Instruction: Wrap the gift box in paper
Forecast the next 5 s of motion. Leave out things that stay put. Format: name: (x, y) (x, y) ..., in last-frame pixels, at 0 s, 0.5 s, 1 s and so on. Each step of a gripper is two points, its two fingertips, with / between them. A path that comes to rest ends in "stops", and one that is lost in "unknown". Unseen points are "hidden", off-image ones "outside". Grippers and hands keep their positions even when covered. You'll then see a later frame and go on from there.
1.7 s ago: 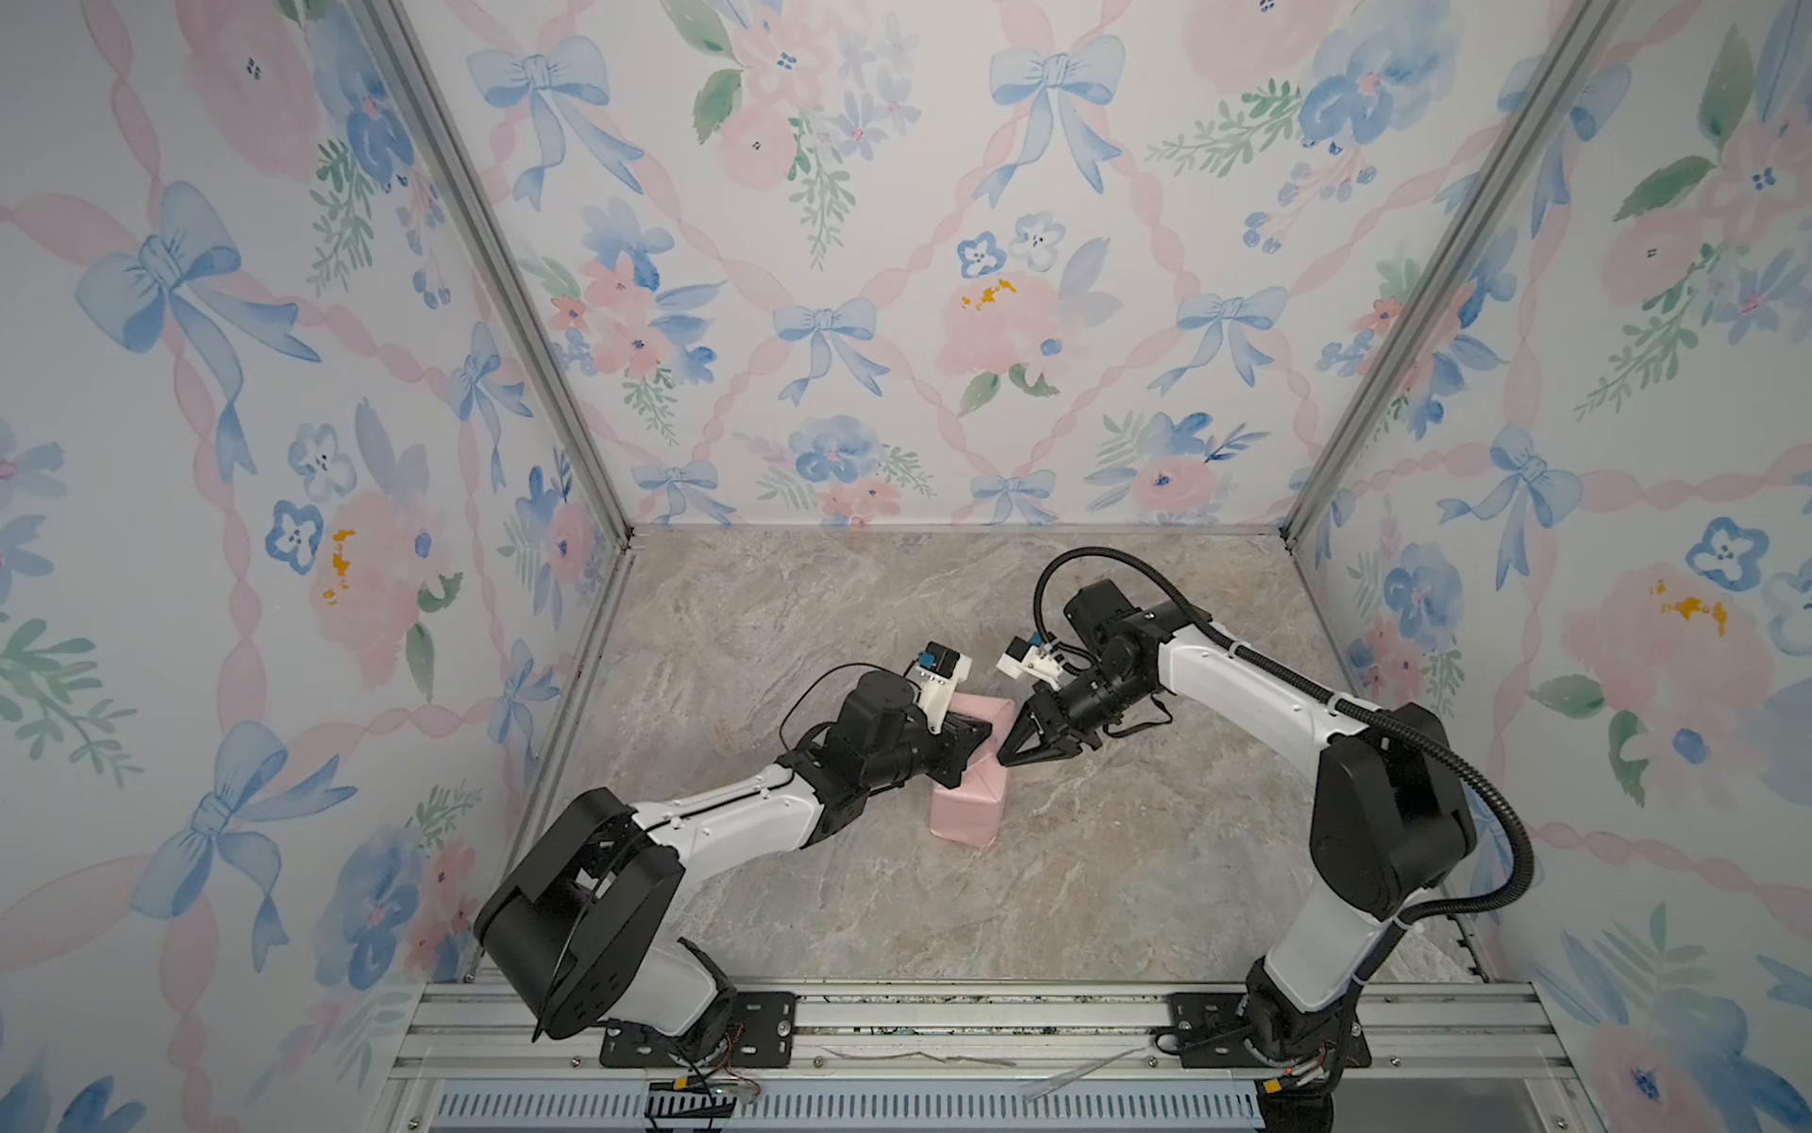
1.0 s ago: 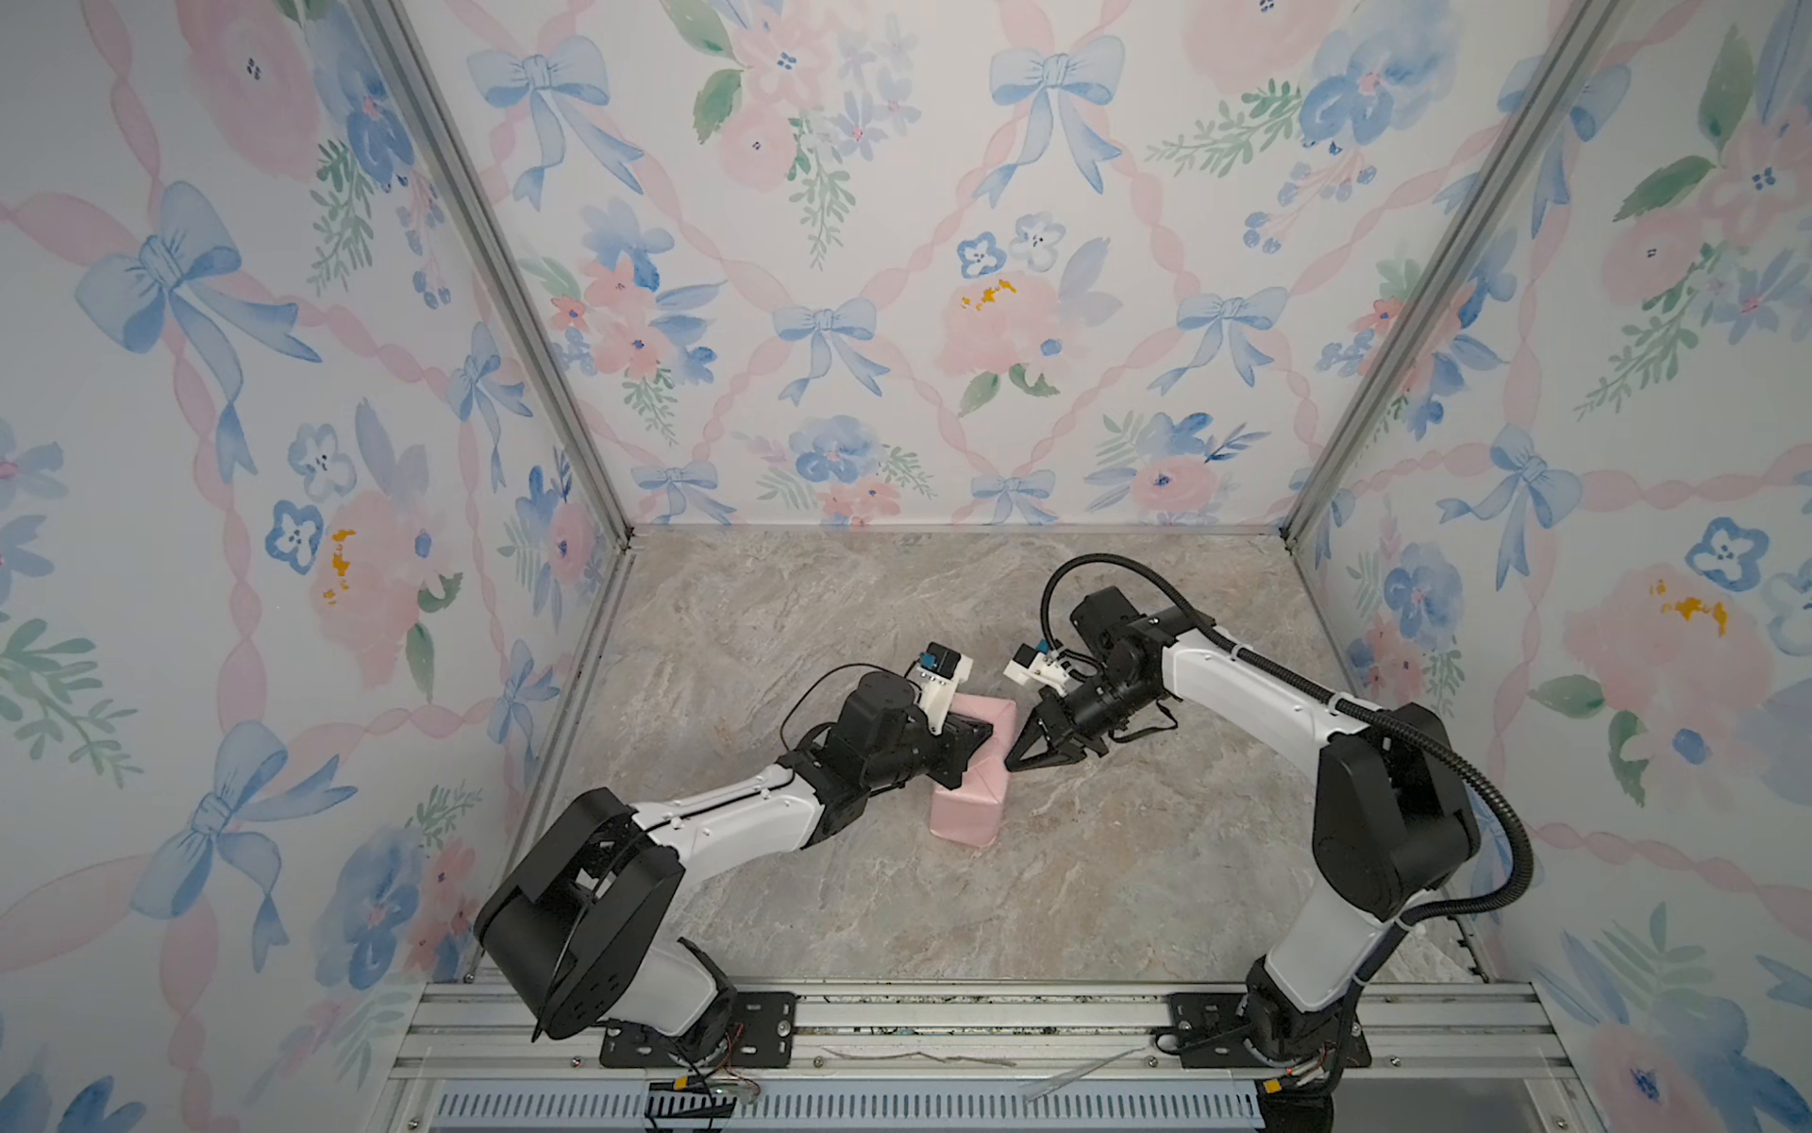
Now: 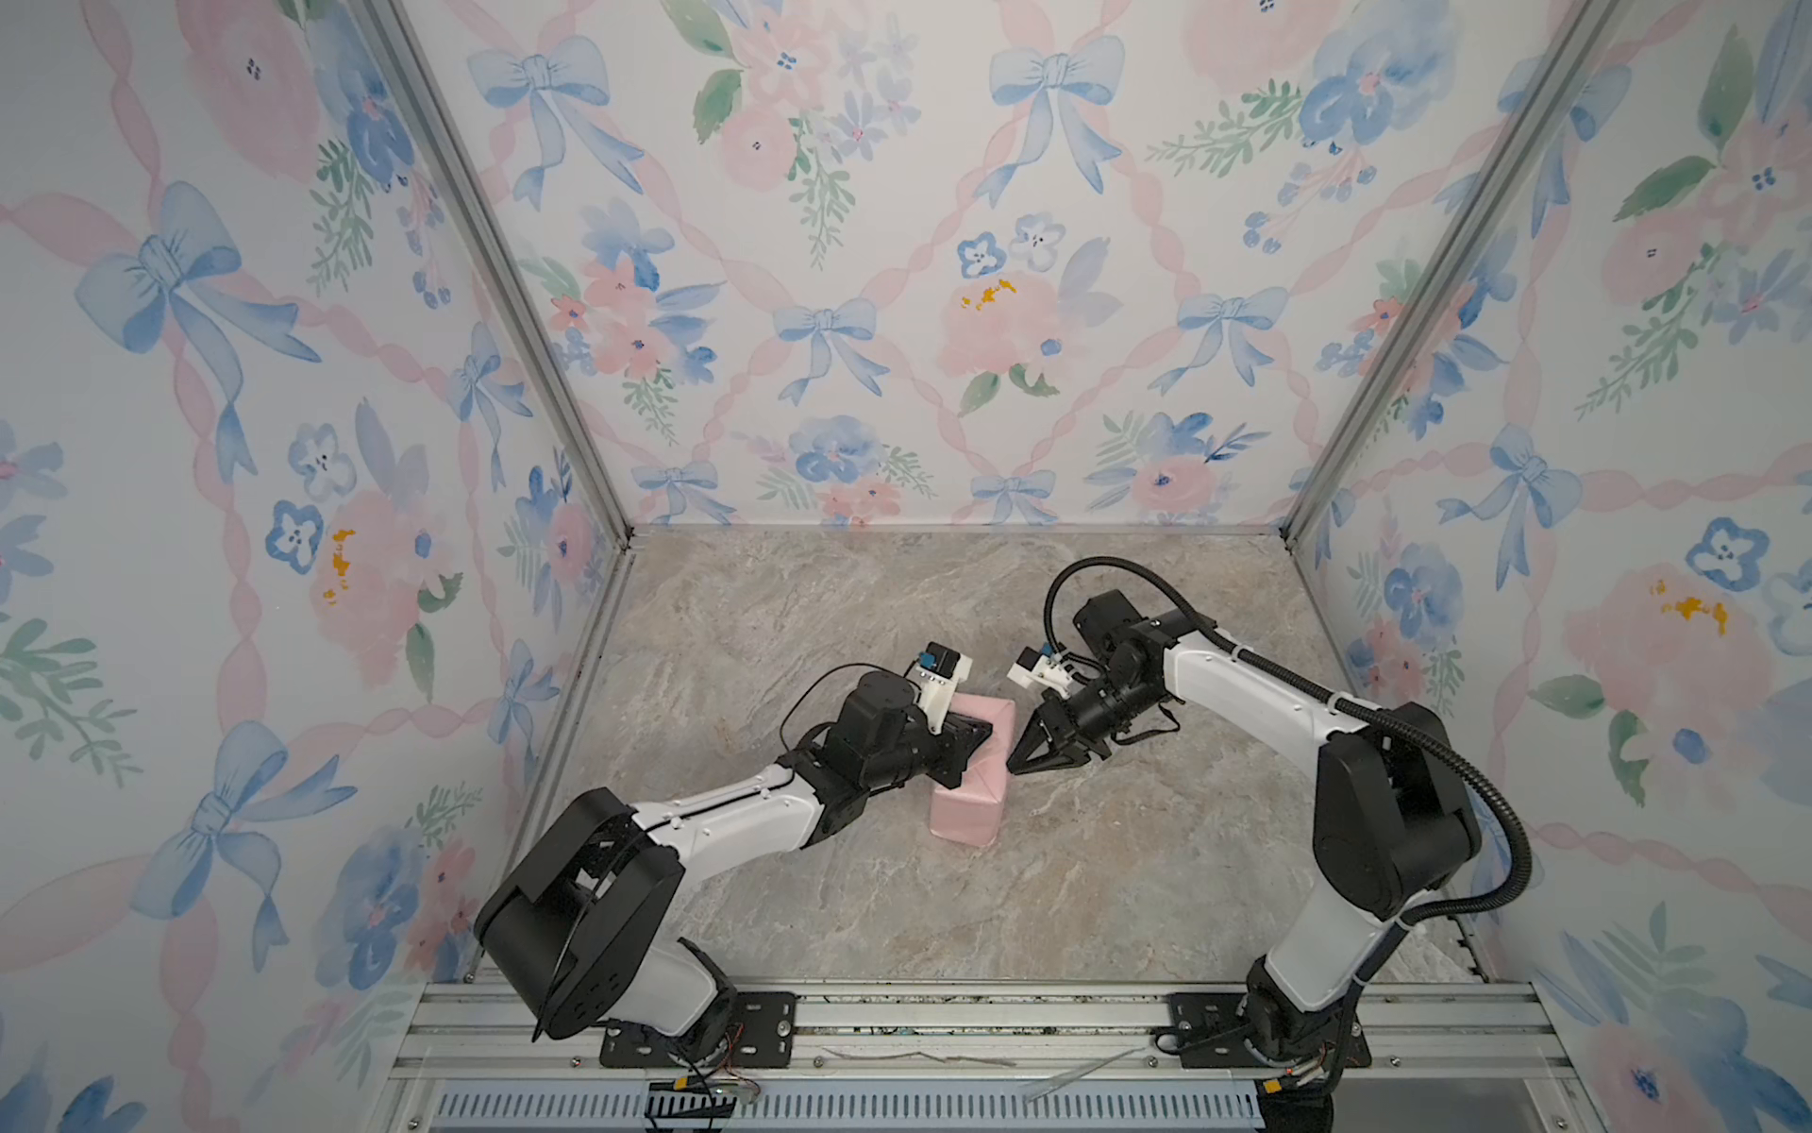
robot's right gripper: (1011, 767)/(1014, 769) (1011, 770)/(1014, 771) (1010, 768)/(1015, 770) (1009, 767)/(1016, 770) (1043, 753)/(1060, 757) (1000, 750)/(1024, 752) (995, 755)/(1011, 757) (992, 755)/(1010, 757) (1000, 738)/(1025, 741) stops

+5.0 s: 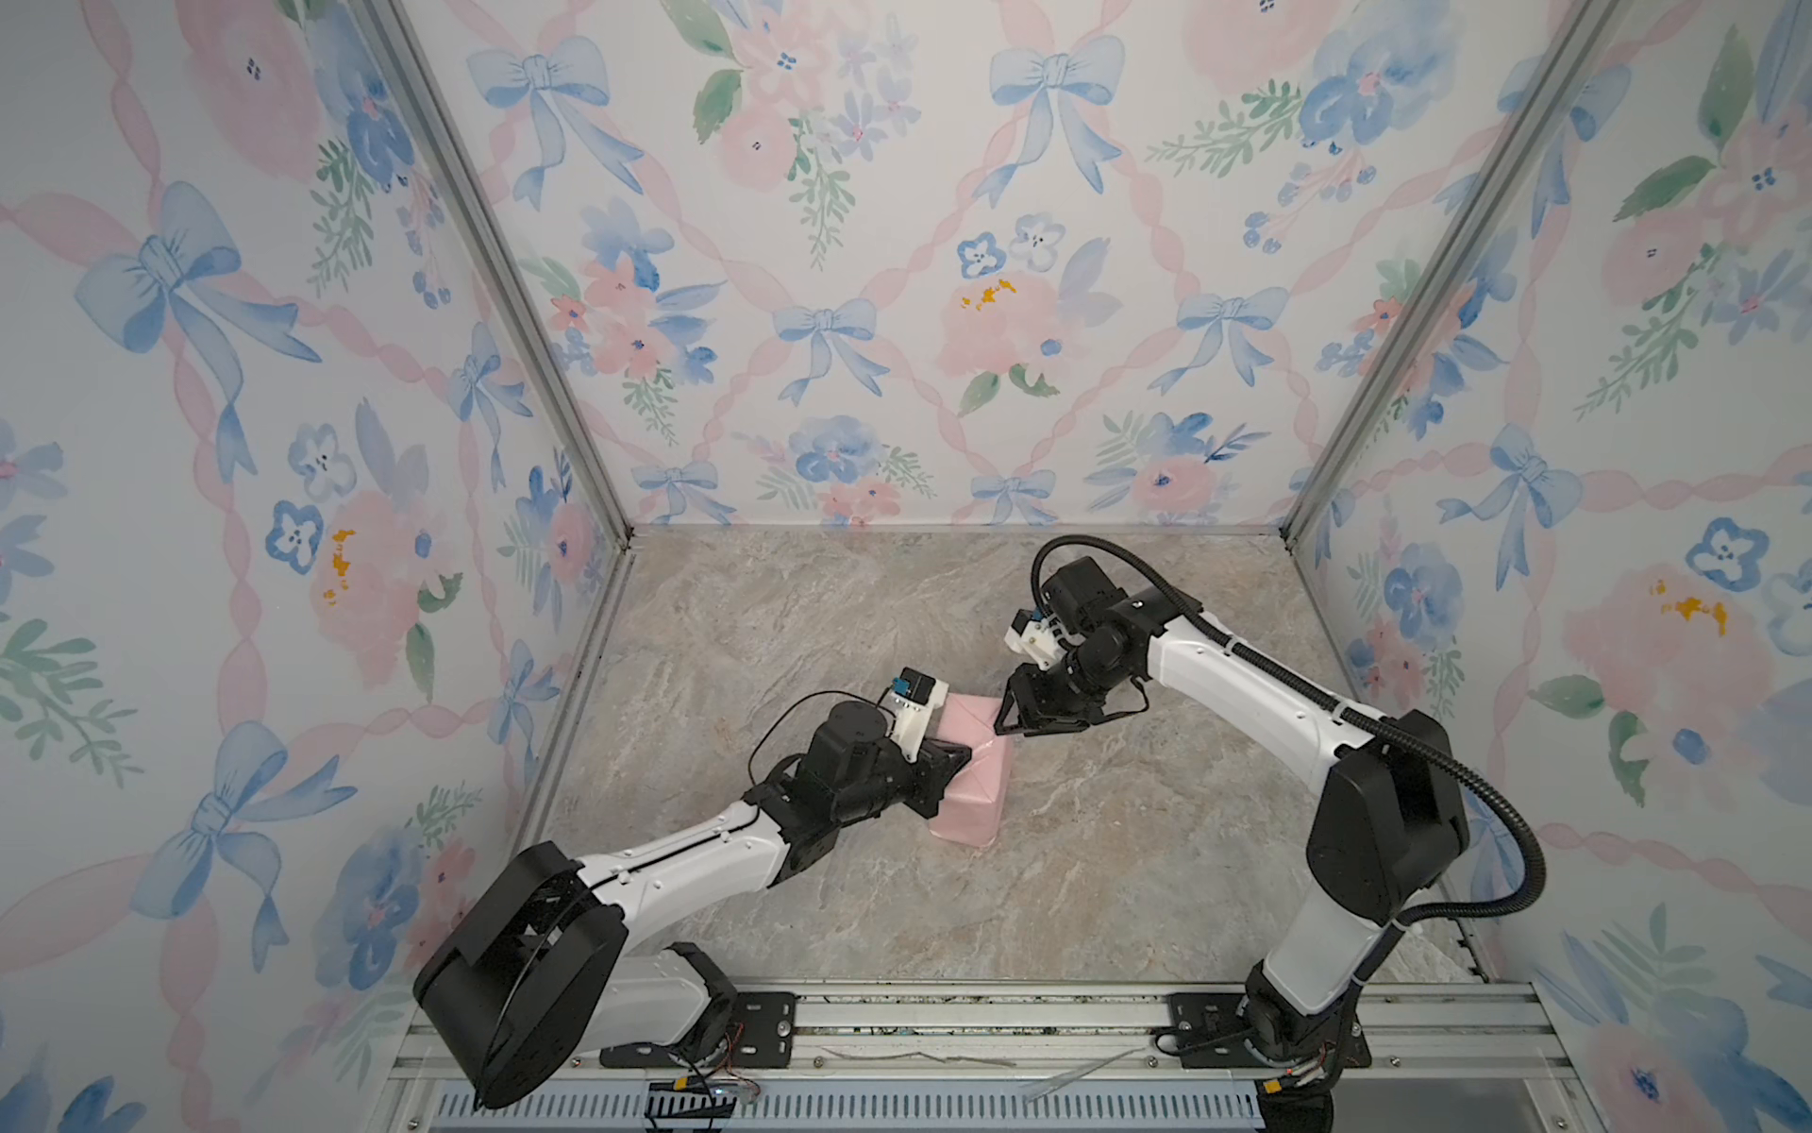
robot's left gripper: (968, 754)/(969, 755) (969, 754)/(970, 754) (968, 754)/(969, 754) (968, 754)/(969, 754) (968, 753)/(969, 754) (968, 754)/(969, 754) (964, 747)/(975, 753) (947, 689)/(1014, 716) (908, 704)/(978, 722) (888, 722)/(955, 735) (858, 717)/(925, 721)
robot's right gripper: (996, 731)/(1022, 732) (983, 744)/(1013, 743) (991, 746)/(1012, 745) (994, 758)/(1020, 758) (994, 752)/(1016, 754) (984, 747)/(1006, 749) (992, 734)/(1016, 735) (1065, 724)/(1091, 732) (1041, 750)/(1068, 757) (1020, 753)/(1047, 758) (1018, 746)/(1045, 751)

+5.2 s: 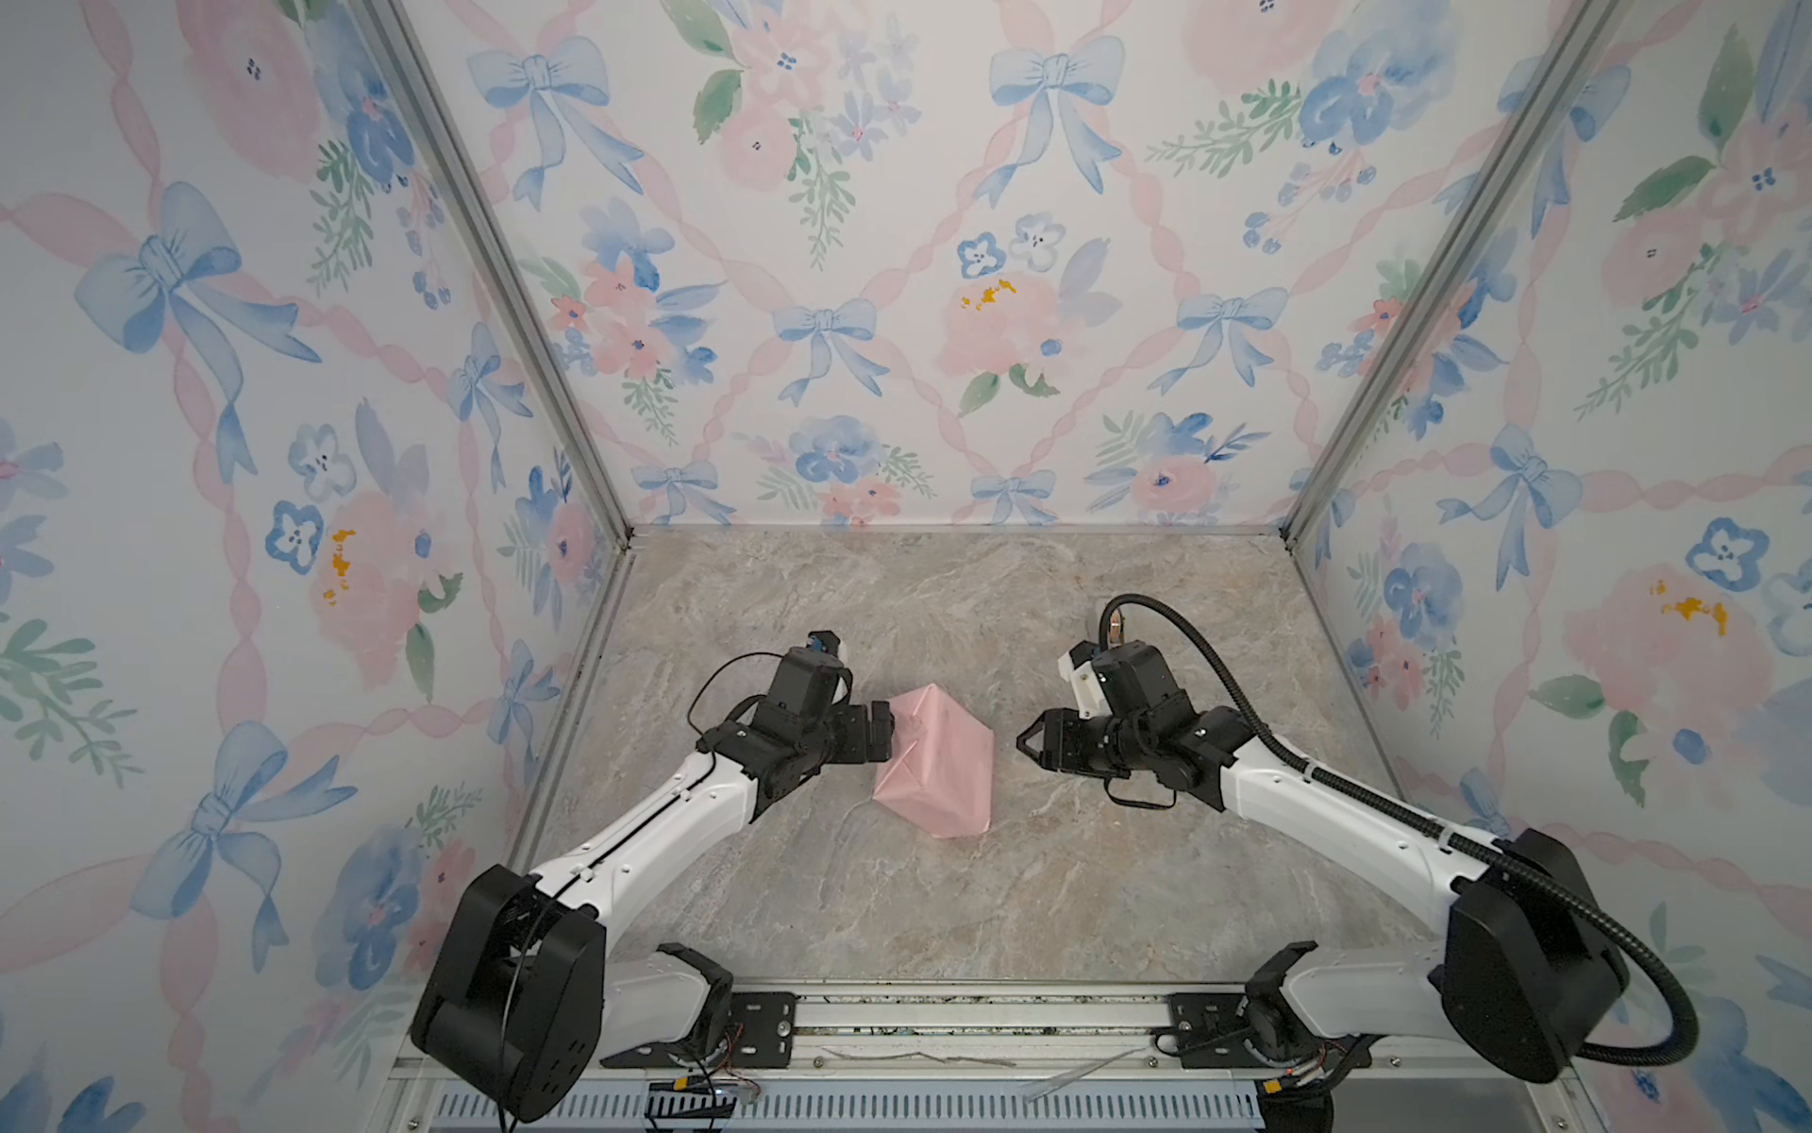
pink wrapped gift box: (937, 762) (880, 768) (884, 768) (919, 774) (986, 788) stops
robot's left gripper: (824, 723)/(891, 722) (757, 703)/(828, 693) (801, 753)/(864, 740) (870, 770)/(929, 764) (937, 785)/(996, 785) (929, 783)/(987, 780) (945, 814)/(1003, 814) (881, 724)/(949, 732) (687, 705)/(768, 696) (691, 723)/(764, 720) (688, 684)/(759, 679)
robot's right gripper: (1017, 743)/(1044, 748) (1014, 734)/(1042, 739) (1007, 742)/(1034, 746) (1021, 729)/(1048, 734) (1055, 731)/(1084, 738) (1062, 787)/(1093, 798) (1048, 782)/(1077, 792) (1091, 727)/(1133, 738) (1202, 681)/(1276, 696) (1179, 698)/(1247, 705) (1169, 678)/(1235, 682)

